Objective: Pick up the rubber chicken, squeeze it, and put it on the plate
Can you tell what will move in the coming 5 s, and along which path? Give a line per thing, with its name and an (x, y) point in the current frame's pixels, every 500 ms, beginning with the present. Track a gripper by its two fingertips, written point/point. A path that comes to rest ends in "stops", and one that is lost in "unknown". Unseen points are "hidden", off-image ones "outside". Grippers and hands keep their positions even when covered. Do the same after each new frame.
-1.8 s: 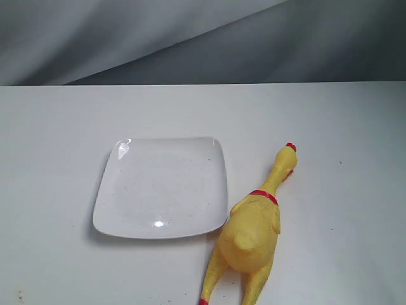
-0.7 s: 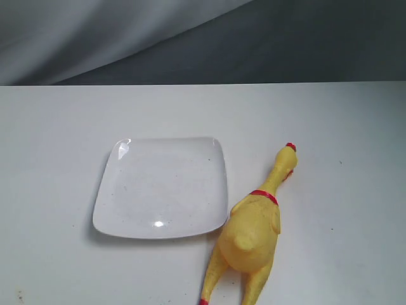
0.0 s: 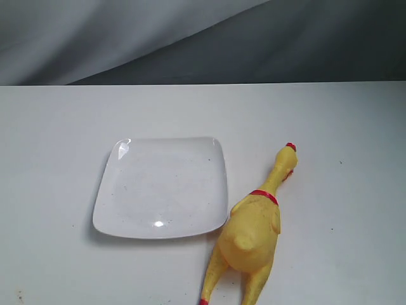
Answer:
yellow rubber chicken: (251, 231) (251, 231) (251, 231) (251, 231) (259, 233) (279, 229) (278, 142) (251, 135) (224, 147) (218, 147) (218, 145)
robot's left gripper: outside outside outside outside outside outside outside outside outside outside outside/(26, 178)
robot's right gripper: outside outside (282, 153)/(313, 149) (261, 166)/(290, 166) (260, 182)/(288, 183) (272, 178)/(278, 178) (263, 57)/(268, 56) (220, 22)/(224, 20) (174, 62)/(178, 59) (175, 60)/(178, 56) (175, 57)/(179, 54)

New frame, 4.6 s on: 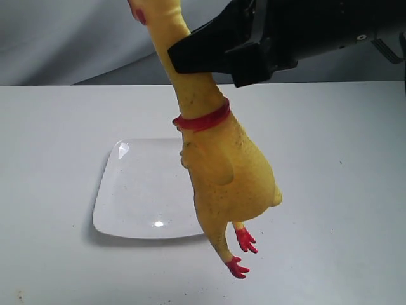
robot's left gripper: outside (24, 139)/(52, 174) (126, 158)/(137, 201) (197, 158)/(221, 208) (207, 185)/(215, 202) (205, 181)/(219, 212) (205, 180)/(216, 204) (207, 187)/(218, 214) (209, 193)/(217, 215) (200, 177)/(227, 243) (209, 199)/(214, 211)

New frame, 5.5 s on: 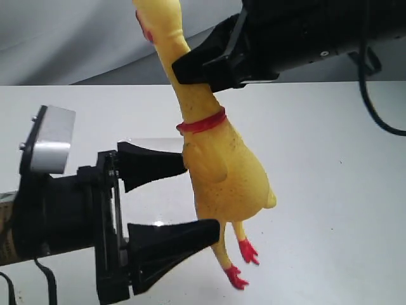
yellow rubber chicken: (219, 154) (188, 159) (192, 184) (188, 190) stops
robot's left gripper: (193, 166)/(221, 234) (3, 201)/(4, 207) (11, 223)/(11, 225) (20, 232)/(21, 233) (21, 236)/(21, 237) (21, 236)/(21, 237) (21, 236)/(22, 237) (21, 236)/(22, 237) (21, 236)/(22, 237) (22, 239)/(22, 240) (22, 243)/(22, 244)
robot's right gripper: (177, 75)/(181, 73) (142, 112)/(145, 110) (136, 152)/(144, 146) (152, 82)/(156, 78) outside outside outside outside outside outside outside

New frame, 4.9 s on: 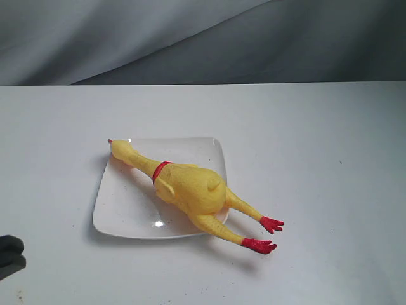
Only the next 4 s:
robot's left gripper: (22, 243)/(22, 244) (22, 243)/(22, 244) outside outside outside outside outside outside outside

